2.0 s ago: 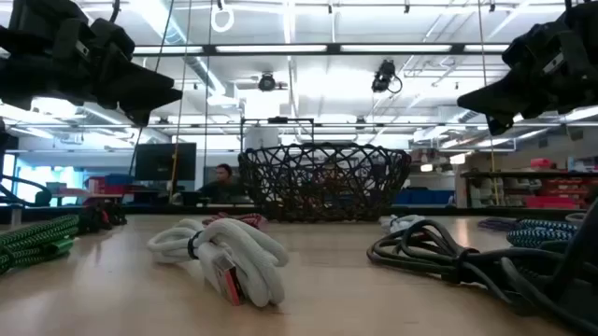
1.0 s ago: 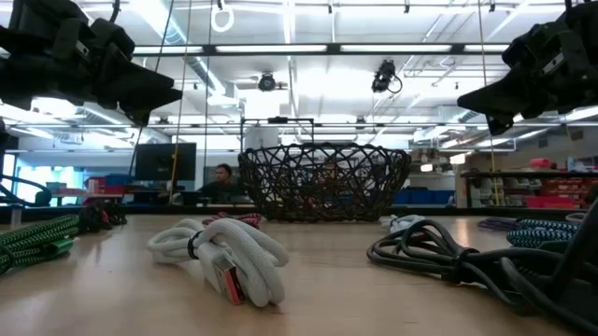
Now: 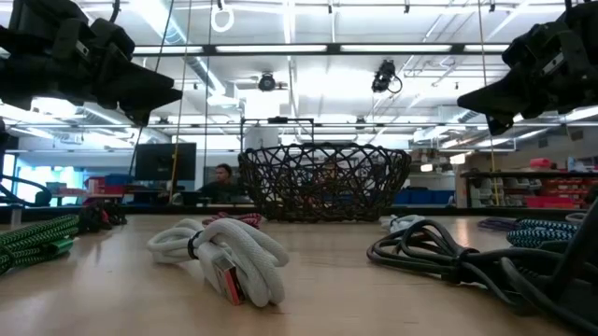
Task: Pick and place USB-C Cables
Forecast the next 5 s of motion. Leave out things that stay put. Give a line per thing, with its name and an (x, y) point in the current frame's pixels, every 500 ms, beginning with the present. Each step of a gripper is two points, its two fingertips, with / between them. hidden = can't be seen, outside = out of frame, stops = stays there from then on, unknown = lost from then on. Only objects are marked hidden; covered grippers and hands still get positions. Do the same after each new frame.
robot's left gripper: (181, 94)/(174, 84) (182, 88)/(175, 78) (185, 94)/(180, 83) (186, 93)/(184, 78) (182, 2)/outside outside (162, 36)/(166, 21) (113, 106)/(131, 98) (92, 187)/(126, 181) (81, 191)/(117, 188) (72, 203)/(108, 204)
robot's right gripper: (457, 103)/(457, 104) (457, 103)/(457, 103) (456, 95)/(456, 96) (458, 38)/(458, 39) (474, 6)/(473, 10) outside outside outside outside outside outside

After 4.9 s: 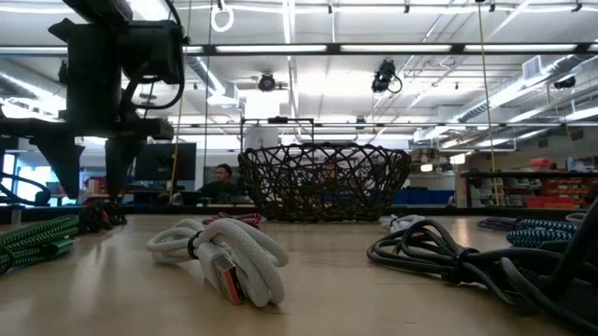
black cable with red strap: (92, 219) (97, 220) (93, 218) (186, 122) (260, 60) (299, 120) (319, 157) (314, 165) (313, 182) (314, 196) (315, 203)
robot's left gripper: (75, 199)/(111, 199) (84, 217)/(117, 219) (122, 217)/(123, 217) (209, 112)/(209, 112) (271, 51)/(271, 51) (331, 117)/(331, 117) (327, 151)/(327, 151) (319, 161)/(319, 161) (321, 172)/(321, 172) (327, 166)/(328, 164) (314, 82)/(315, 77)
robot's right gripper: outside outside outside outside outside outside outside outside outside outside outside/(427, 7)

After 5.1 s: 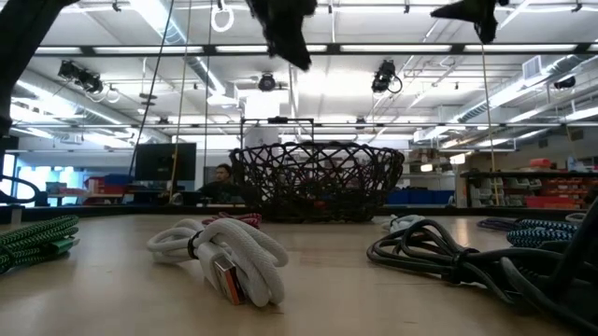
purple braided cable: (503, 224) (503, 224) (503, 224) (503, 224) (503, 224) (503, 224) (503, 224) (503, 224) (498, 206) (462, 154) (407, 89)
robot's left gripper: (306, 66)/(308, 62) (279, 13)/(282, 8) (274, 12)/(278, 8) (274, 12)/(278, 8) (274, 12)/(278, 8) (275, 12)/(279, 8) (275, 12)/(279, 8) (274, 12)/(278, 8) (273, 13)/(277, 9) (268, 17)/(271, 13) (269, 16)/(272, 11)
robot's right gripper: outside/(429, 18) (428, 42)/(428, 59) (493, 128)/(496, 145) (499, 192)/(512, 196) (474, 214)/(492, 219) (503, 200)/(520, 203) (498, 218)/(524, 220) (474, 231)/(506, 233) (503, 238)/(505, 238) (395, 90)/(396, 92) (358, 28)/(358, 30)

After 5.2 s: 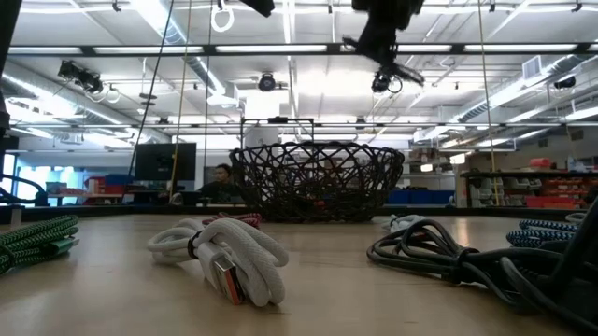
purple braided cable: (385, 63) (364, 102) (342, 141) (335, 178) (332, 194) stops
robot's left gripper: (269, 15)/(272, 10) (267, 15)/(270, 10) (267, 15)/(271, 10) (266, 16)/(270, 10) (265, 16)/(269, 11) (264, 17)/(268, 11) (265, 17)/(267, 12) (263, 18)/(264, 13) stops
robot's right gripper: (355, 51)/(355, 53) (319, 99)/(319, 101) (316, 133)/(315, 134) (314, 133)/(310, 140) (340, 81)/(338, 90) (433, 64)/(441, 71) (552, 94)/(575, 92) (594, 156)/outside outside (589, 211)/outside (587, 216)/outside

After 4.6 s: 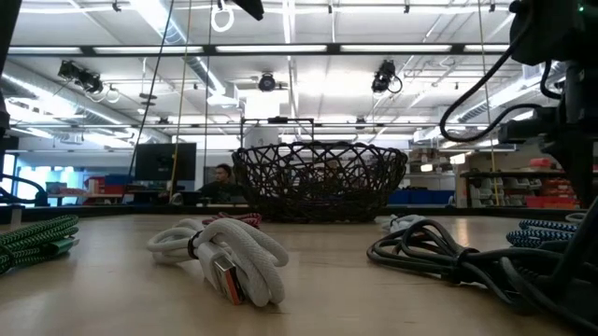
black cable with red strap: (319, 203) (319, 203) (319, 203) (319, 203) (319, 203) (319, 203) (319, 203) (323, 204) (333, 204) (342, 204) (343, 204)
purple braided cable: (332, 195) (332, 195) (332, 195) (332, 195) (332, 195) (332, 195) (332, 195) (336, 195) (346, 196) (354, 197) (355, 197)
gray coiled cable: (585, 219) (585, 219) (585, 219) (577, 219) (493, 143) (409, 66) (352, 77) (335, 127) (350, 147) (360, 161) (347, 154)
dark woven basket: (320, 182) (320, 182) (320, 182) (320, 182) (320, 182) (320, 182) (320, 182) (324, 182) (336, 181) (345, 180) (346, 180)
robot's right gripper: (589, 213)/outside (587, 220)/outside (577, 232)/outside (593, 233)/outside (436, 98)/(437, 99) (375, 12)/(375, 13) (340, 78)/(340, 80) (349, 154)/(349, 155) (361, 162)/(360, 163) (386, 171)/(386, 172) (352, 150)/(352, 151)

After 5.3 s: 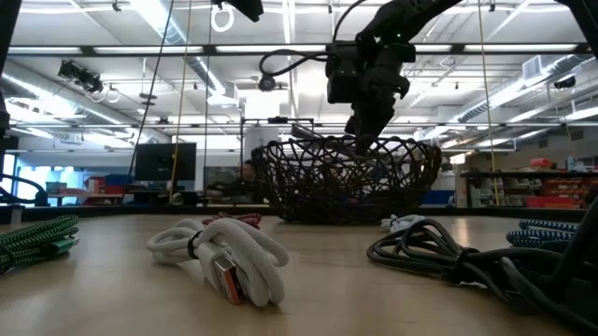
gray coiled cable: (338, 149) (344, 187) stops
robot's left gripper: (257, 21)/(260, 15) (257, 20)/(260, 13) (233, 24)/(238, 19) (224, 34)/(229, 29) (213, 135)/(224, 132) (231, 148)/(236, 142) (243, 156)/(219, 160) (230, 183)/(203, 186) (251, 200)/(224, 205) (250, 218)/(222, 223) (221, 229)/(217, 229)
robot's right gripper: (356, 153)/(355, 155) (348, 137)/(345, 142) (359, 42)/(357, 52) outside/(382, 2) outside outside outside outside stops

